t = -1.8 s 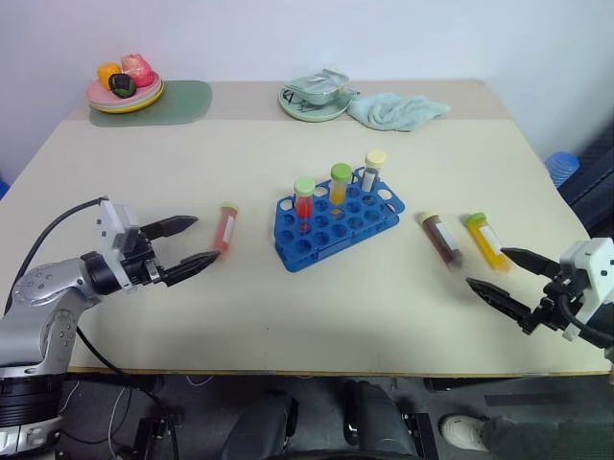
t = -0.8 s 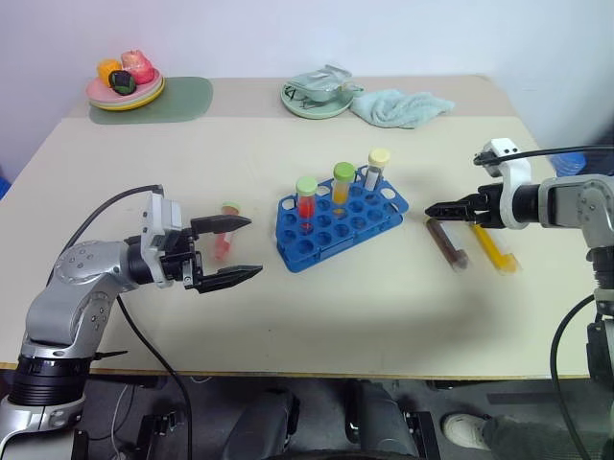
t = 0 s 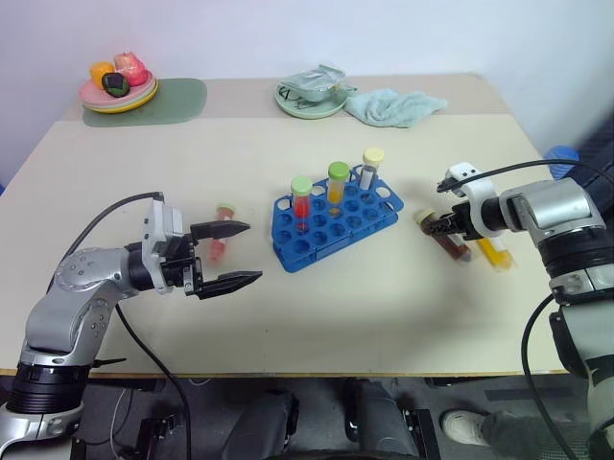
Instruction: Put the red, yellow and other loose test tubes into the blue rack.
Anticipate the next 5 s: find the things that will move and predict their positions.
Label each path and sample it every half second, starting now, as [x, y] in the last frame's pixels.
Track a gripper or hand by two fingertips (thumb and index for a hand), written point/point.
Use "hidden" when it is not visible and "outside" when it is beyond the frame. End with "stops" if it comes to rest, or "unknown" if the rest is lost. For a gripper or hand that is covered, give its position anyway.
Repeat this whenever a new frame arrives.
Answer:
brown test tube with cream cap: [444, 235] [400, 196] [372, 165] [374, 170] [369, 178] [366, 190] stops
yellow test tube with green cap: [490, 240] [491, 238] [483, 235] [469, 229] [464, 227] [464, 227] [467, 228] [469, 228] [468, 229] [400, 214] [340, 188]
red test tube with light green cap: [221, 234] [221, 233] [216, 234] [207, 237] stops
left gripper: [251, 226]/[263, 273] [250, 226]/[263, 272] [251, 223]/[266, 269] [251, 224]/[268, 268] [250, 225]/[267, 269] [251, 224]/[269, 267] [257, 224]/[274, 267] [264, 223]/[279, 267] [260, 228]/[276, 272] [257, 227]/[274, 271] [253, 222]/[271, 263]
right gripper: [441, 218]/[425, 229] [404, 174]/[383, 186] [383, 142]/[358, 150] [388, 151]/[364, 154] [384, 160]/[360, 163] [394, 168]/[368, 178] [426, 186]/[408, 193] [459, 203]/[448, 208] [461, 214]/[446, 223] [399, 194]/[380, 212] [348, 166]/[324, 177]

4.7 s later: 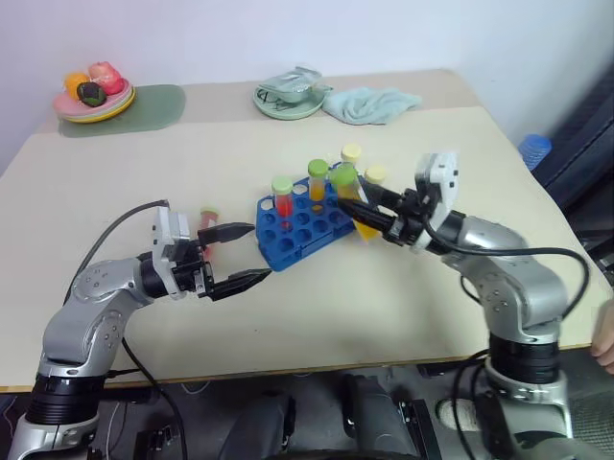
yellow test tube with green cap: [355, 203] [330, 177] [328, 186] [327, 194] [331, 216] [330, 213] [332, 213] [336, 213] [337, 213] [336, 213] [342, 213]
red test tube with light green cap: [207, 237] [203, 239] [201, 241] [199, 243] [203, 241] [201, 239] [201, 237] [207, 235] [200, 236] [206, 214] [271, 198]
left gripper: [256, 226]/[272, 270] [251, 218]/[271, 259] [248, 216]/[269, 256] [245, 214]/[267, 252] [235, 195]/[263, 229] [204, 181]/[230, 197] [207, 198]/[205, 207] [218, 209]/[203, 217] [218, 219]/[198, 226] [213, 201]/[220, 211] [271, 179]/[287, 192]
right gripper: [357, 178]/[337, 201] [342, 158]/[316, 161] [339, 168]/[314, 171] [336, 178]/[312, 182] [339, 175]/[301, 198] [366, 175]/[336, 213] [394, 175]/[378, 225] [396, 179]/[383, 230] [395, 181]/[382, 232] [391, 188]/[378, 237] [391, 199]/[373, 246]
human hand: [592, 352]/[599, 362] [587, 348]/[595, 358] [583, 347]/[591, 357] [579, 345]/[587, 356] [582, 351]/[590, 361] [582, 350]/[590, 360] [585, 351]/[592, 362] [607, 353]/[609, 365] [593, 354]/[598, 365] [585, 353]/[593, 363] outside

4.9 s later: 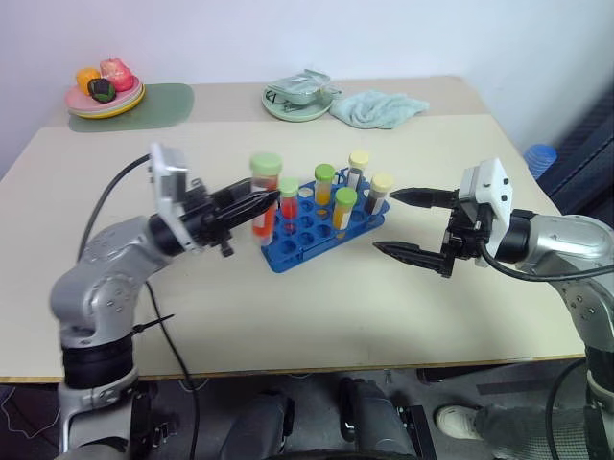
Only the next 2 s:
red test tube with light green cap: [265, 198] [298, 198] [311, 207] [306, 221] [303, 226]
left gripper: [265, 179]/[281, 193] [297, 180]/[312, 191] [311, 192]/[325, 204] [305, 200]/[330, 228] [255, 205]/[283, 236]
right gripper: [389, 195]/[372, 243] [403, 218]/[376, 259] [414, 230]/[383, 269] stops

